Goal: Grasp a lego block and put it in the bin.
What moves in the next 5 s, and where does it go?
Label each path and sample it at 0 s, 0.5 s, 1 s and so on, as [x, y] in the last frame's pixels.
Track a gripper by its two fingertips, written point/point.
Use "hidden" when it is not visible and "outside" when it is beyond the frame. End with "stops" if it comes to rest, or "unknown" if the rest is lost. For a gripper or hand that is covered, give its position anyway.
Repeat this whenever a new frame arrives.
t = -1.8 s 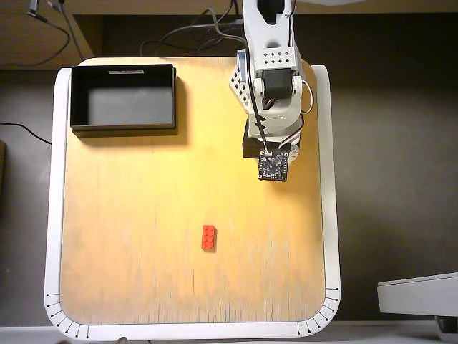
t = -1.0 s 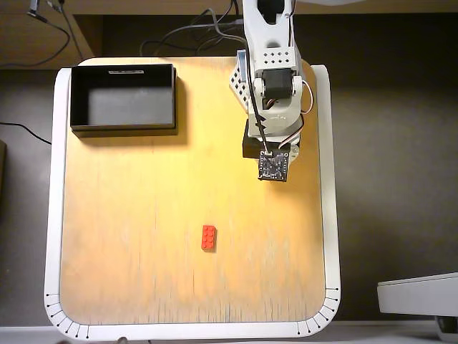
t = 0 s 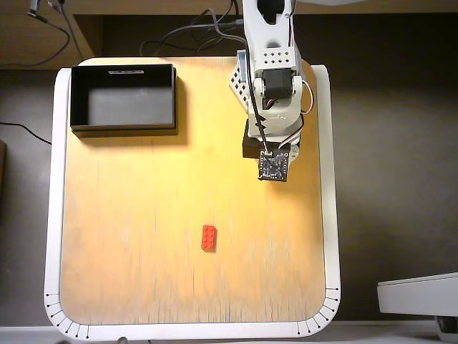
gripper: [305, 238]/[305, 238] [308, 238]/[308, 238] [309, 238]/[308, 238] [308, 238]/[308, 238] [308, 253]/[308, 253] [281, 282]/[281, 282] [220, 278]/[220, 278] [159, 294]/[161, 291] [163, 313]/[170, 306] [174, 325]/[184, 314] [186, 337]/[194, 324]

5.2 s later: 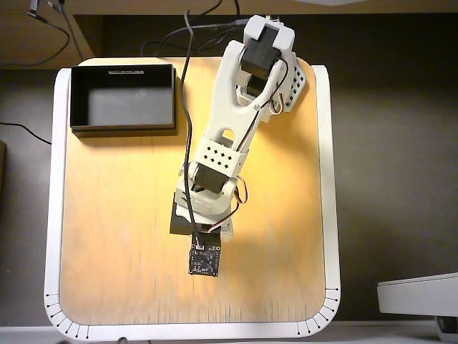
gripper: [186, 338]/[194, 325] [192, 339]/[199, 325] [190, 341]/[197, 327] [189, 341]/[193, 333] [185, 341]/[189, 334] [186, 340]/[189, 333] [189, 335]/[192, 327] [192, 332]/[193, 328] [188, 321]/[189, 317] [134, 234]/[135, 235] [45, 126]/[49, 129]

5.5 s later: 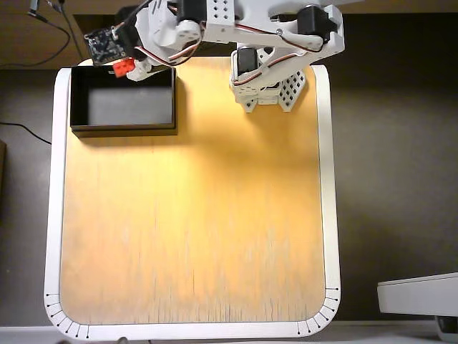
red lego brick: [127, 67] [118, 80] [110, 93] [115, 99] [120, 104] [125, 109] stops
gripper: [12, 49]/[16, 52] [3, 64]/[8, 67] [7, 112]/[12, 113] [12, 125]/[17, 126] [10, 113]/[24, 117] [13, 109]/[40, 118] [12, 115]/[13, 115] [87, 202]/[87, 202] [236, 265]/[236, 265] [321, 265]/[321, 265] [316, 248]/[316, 248]

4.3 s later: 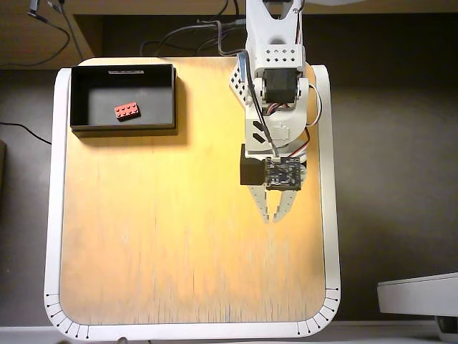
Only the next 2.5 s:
gripper: [310, 270]/[310, 270] [317, 254]/[317, 254] [308, 239]/[307, 239] [291, 236]/[291, 236] [290, 240]/[289, 240] [292, 240]/[292, 240]

